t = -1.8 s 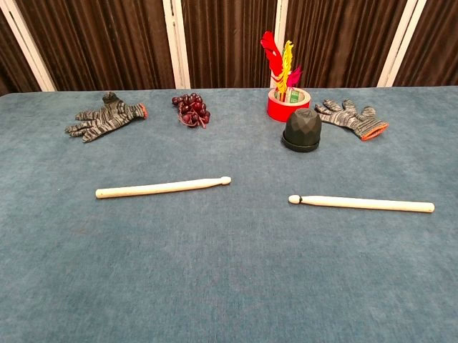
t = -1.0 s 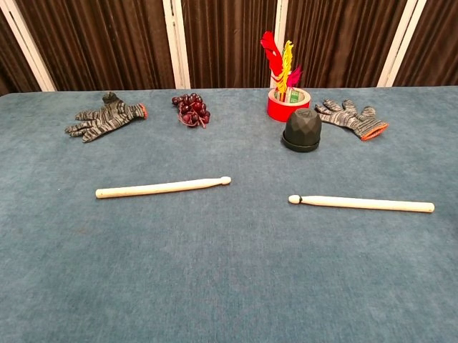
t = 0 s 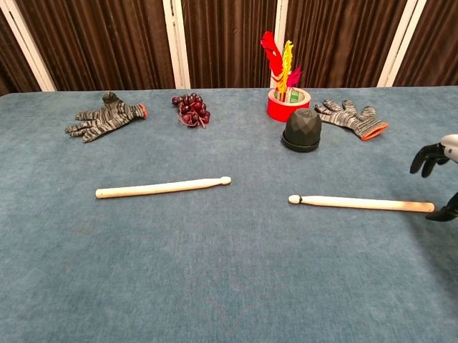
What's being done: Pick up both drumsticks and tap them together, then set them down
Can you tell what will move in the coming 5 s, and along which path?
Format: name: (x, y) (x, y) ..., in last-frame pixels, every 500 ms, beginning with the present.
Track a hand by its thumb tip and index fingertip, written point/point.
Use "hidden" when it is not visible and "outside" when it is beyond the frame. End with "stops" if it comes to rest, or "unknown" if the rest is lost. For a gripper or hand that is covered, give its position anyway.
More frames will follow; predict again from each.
wooden drumstick with black ring: (361, 204) (361, 204) (361, 204) (361, 204) (361, 204) (361, 204) (361, 203) (359, 203) (357, 201) (354, 197) (345, 188)
right robot hand: (427, 217)/(413, 172) (417, 216)/(408, 180) (410, 213)/(404, 188) (405, 211)/(402, 194) (405, 210)/(404, 198) (404, 212)/(404, 201) (402, 212)/(404, 201) (400, 212)/(402, 201) (398, 210)/(400, 199) (395, 208)/(396, 196) (385, 200)/(386, 188)

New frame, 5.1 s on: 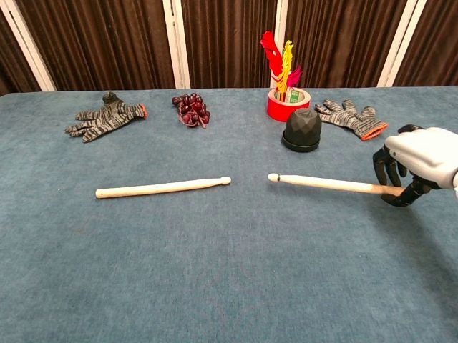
wooden drumstick with black ring: (343, 185) (335, 161) (355, 121) (386, 83) (412, 70) (419, 66) (421, 65) (428, 66) (435, 66) (430, 65) (437, 58)
left robot hand: outside outside outside outside outside outside (22, 182)/(44, 139) (66, 189)/(81, 156) (90, 197)/(102, 168) (113, 200)/(121, 177) (121, 202)/(129, 181)
right robot hand: (382, 197)/(384, 185) (374, 179)/(375, 166) (395, 148)/(397, 134) (429, 122)/(432, 107) outside outside outside outside outside outside outside

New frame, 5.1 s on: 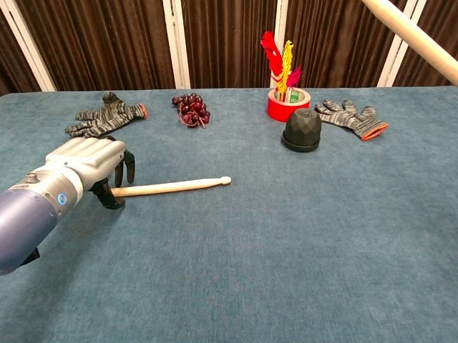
wooden drumstick with black ring: (438, 57) (439, 57) (439, 57) (438, 57) (437, 59) (436, 59) (432, 57) (430, 50) (412, 38) (371, 31) (333, 3)
plain wooden drumstick: (164, 188) (162, 190) (160, 191) (157, 194) (156, 191) (148, 188) (139, 168) (126, 134) (114, 82) (154, 46) (200, 36)
left robot hand: (123, 202)/(130, 182) (129, 205)/(134, 189) (127, 208)/(132, 193) (123, 208)/(128, 195) (122, 205)/(127, 192) (116, 202)/(120, 188) (112, 183)/(114, 168) (97, 148)/(98, 133) (80, 101)/(78, 85) (118, 77)/(114, 60) (167, 76)/(165, 55)
right robot hand: outside outside outside outside outside outside outside outside outside (401, 61)/(406, 47) (370, 35)/(376, 21)

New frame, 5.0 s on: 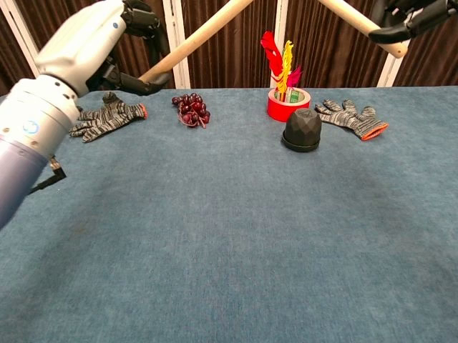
wooden drumstick with black ring: (333, 3) (313, 2) (306, 0) (295, 2) (292, 6) (296, 4) (326, 5) (369, 40) (382, 93) (386, 146) (387, 171)
plain wooden drumstick: (200, 36) (230, 32) (245, 37) (246, 27) (247, 30) (252, 33) (225, 19) (102, 11) (56, 65) (81, 135) (92, 178)
left robot hand: (167, 76)/(165, 55) (210, 66)/(205, 47) (227, 73)/(222, 54) (232, 63)/(226, 45) (233, 68)/(227, 50) (240, 68)/(234, 50) (217, 56)/(209, 36) (101, 36)/(89, 15) (28, 90)/(24, 70) (45, 151)/(49, 133) (52, 180)/(61, 165)
right robot hand: (370, 35)/(376, 21) (356, 41)/(361, 25) (346, 31)/(351, 16) (345, 37)/(350, 21) (344, 34)/(348, 19) (346, 30)/(350, 15) (373, 28)/(376, 14) (417, 61)/(421, 47) (432, 110)/(435, 97) (432, 158)/(432, 145) (433, 180)/(431, 167)

